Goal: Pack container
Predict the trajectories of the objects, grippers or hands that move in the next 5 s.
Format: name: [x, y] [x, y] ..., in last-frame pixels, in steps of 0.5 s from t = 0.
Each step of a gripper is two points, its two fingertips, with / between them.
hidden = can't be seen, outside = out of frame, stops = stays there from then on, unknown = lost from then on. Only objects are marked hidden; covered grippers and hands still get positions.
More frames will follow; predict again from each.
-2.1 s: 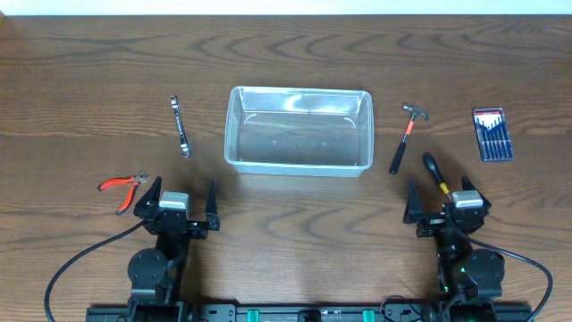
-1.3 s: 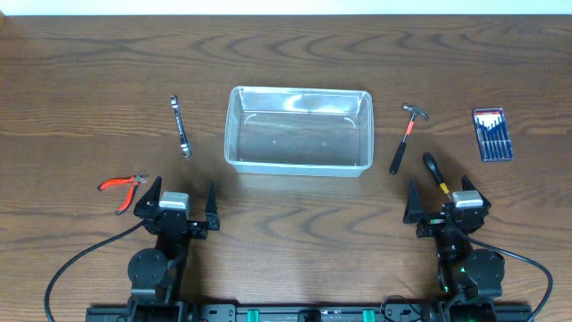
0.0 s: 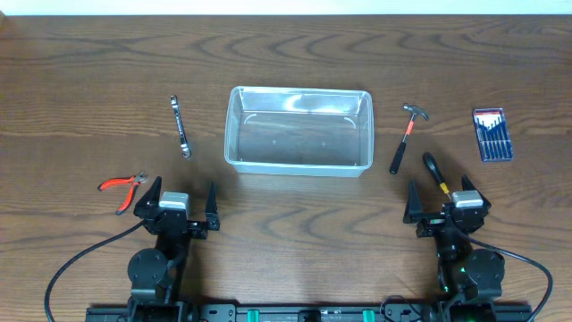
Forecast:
robot's left gripper: [162, 179]/[210, 184] [156, 185]/[203, 182] [134, 179]/[187, 172] [142, 194]/[193, 187] stops
robot's right gripper: [411, 181]/[460, 177] [409, 180]/[455, 176] [430, 150]/[482, 154] [432, 114]/[480, 129] [414, 114]/[455, 129] [405, 114]/[443, 128] [396, 113]/[433, 126] [396, 109]/[433, 122] [397, 109]/[434, 121] [396, 119]/[433, 131] [405, 120]/[427, 128]

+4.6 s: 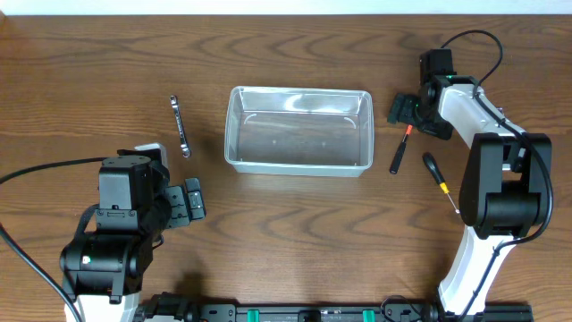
small hammer with black and orange handle: [408, 136] [408, 137] [409, 137] [409, 138] [375, 136] [342, 135] [315, 136] [315, 148] [314, 155] stops
robot's right gripper: [397, 118]/[433, 131] [406, 120]/[426, 127] [412, 123]/[417, 125] [414, 124]/[415, 124] [410, 106]/[412, 106] [326, 82]/[327, 81] [293, 137]/[293, 136] [288, 161]/[294, 132] [304, 101]/[330, 62] [433, 117]/[491, 105] [452, 188]/[505, 176]

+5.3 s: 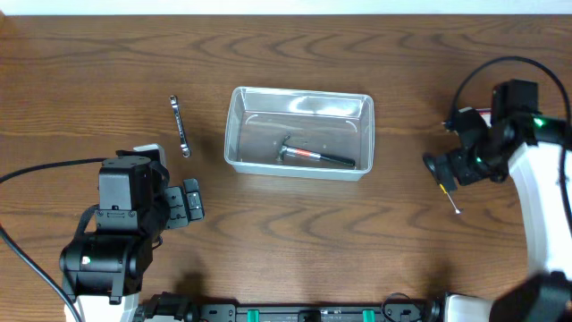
black and yellow screwdriver: [439, 179] [439, 179] [439, 179] [439, 179] [439, 179] [437, 168] hidden hidden [301, 119] [303, 118] [307, 123]
robot's left gripper: [141, 194]/[193, 187] [141, 194]/[193, 187] [141, 194]/[193, 187] [141, 194]/[193, 187] [141, 194]/[193, 187] [141, 194]/[193, 187] [141, 194]/[193, 187] [106, 200]/[159, 182] [59, 198]/[109, 166] [65, 174]/[113, 148] [66, 173]/[114, 148]
robot's right gripper: [437, 177]/[480, 162] [426, 189]/[461, 176] [425, 193]/[456, 179] [435, 186]/[449, 180] [438, 185]/[442, 183] [436, 180]/[440, 179] [407, 89]/[412, 86] [291, 116]/[293, 111] [296, 127]/[298, 123] [299, 126]/[300, 122] [307, 134]/[309, 129]

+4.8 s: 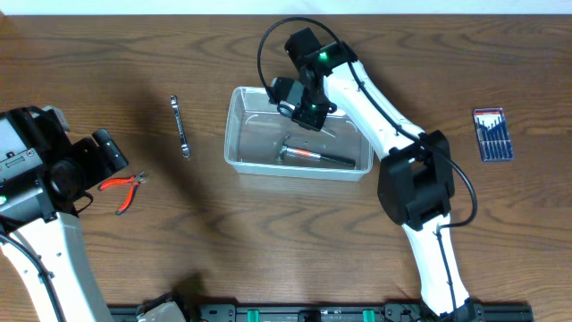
blue precision screwdriver set: [492, 135] [492, 135] hidden [492, 135] [492, 135] [492, 135] [492, 135] [492, 135] [472, 97] [389, 51] [331, 115]
robot's right gripper: [306, 126]/[307, 122] [305, 141]/[312, 126] [327, 89]/[352, 55] [510, 81]/[564, 76] [493, 109]/[537, 109] [479, 129]/[520, 129] [473, 139]/[513, 139] [481, 139]/[508, 139] [467, 130]/[493, 130] [379, 48]/[405, 25] [323, 141]/[331, 117]

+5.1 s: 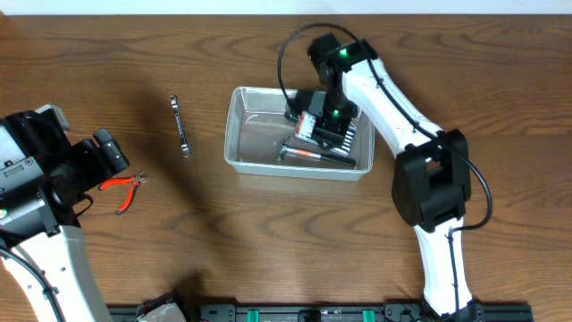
robot's left gripper: [65, 169]/[115, 145] [65, 169]/[115, 145] [76, 154]/[131, 137] [138, 118]/[182, 109] [159, 139]/[196, 130] [158, 145]/[196, 138] [159, 143]/[198, 138] [163, 141]/[202, 137] [165, 140]/[202, 135] [171, 140]/[200, 136] [177, 141]/[195, 138]
robot's right gripper: [325, 149]/[334, 126] [327, 153]/[340, 120] [325, 86]/[348, 44] [461, 42]/[517, 28] [475, 48]/[529, 40] stops

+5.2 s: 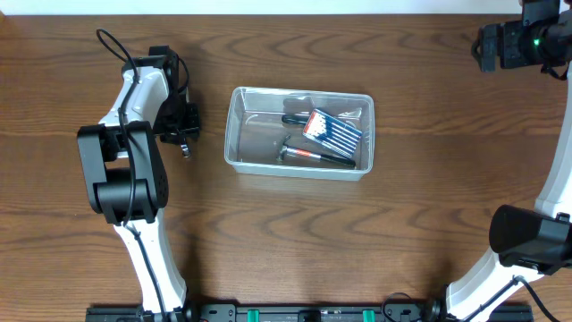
robot's left gripper: [179, 141]/[193, 139] [181, 142]/[190, 140] [183, 134]/[184, 134] [174, 117]/[175, 117] [167, 116]/[176, 115] [160, 139]/[191, 136] [167, 141]/[190, 139] [171, 145]/[193, 141] [180, 144]/[185, 143] [182, 149]/[183, 149] [170, 120]/[171, 120]

